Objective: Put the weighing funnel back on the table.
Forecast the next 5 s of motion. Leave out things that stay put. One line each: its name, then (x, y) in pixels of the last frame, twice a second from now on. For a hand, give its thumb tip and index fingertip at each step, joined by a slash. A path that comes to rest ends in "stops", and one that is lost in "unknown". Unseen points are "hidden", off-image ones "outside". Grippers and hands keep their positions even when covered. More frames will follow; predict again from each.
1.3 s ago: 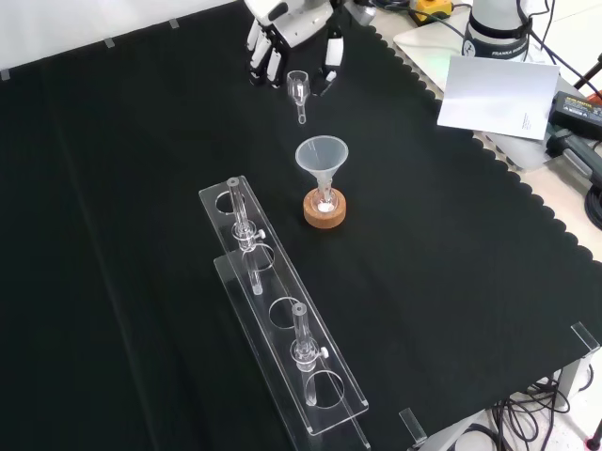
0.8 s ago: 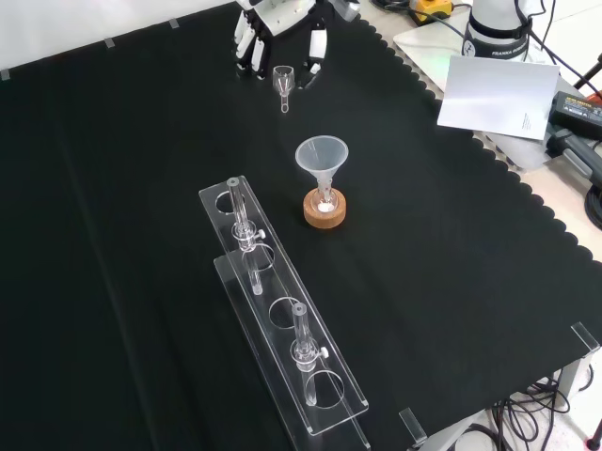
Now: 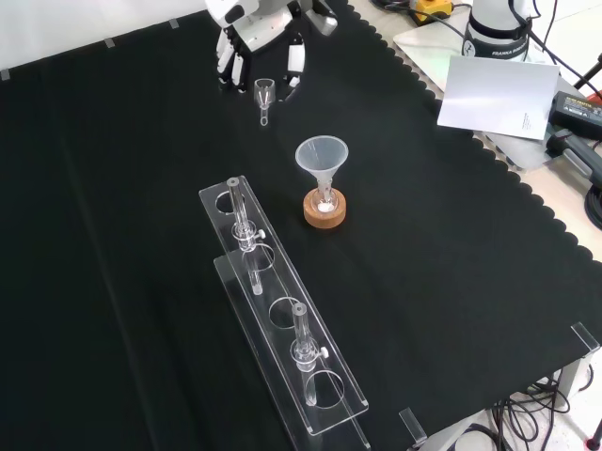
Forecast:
small glass weighing funnel: (264, 98) (249, 126) (236, 153) (236, 171) (236, 182) (234, 189) (231, 196) (229, 200) stops
five-fingered robot hand: (280, 98)/(249, 92) (265, 125)/(234, 121) (252, 152)/(221, 148) (251, 169)/(221, 166) (251, 180)/(221, 177) (249, 187)/(219, 184) (247, 194)/(217, 192) (245, 197)/(215, 195) (244, 198)/(214, 196) (246, 197)/(211, 198) (250, 194)/(206, 201)

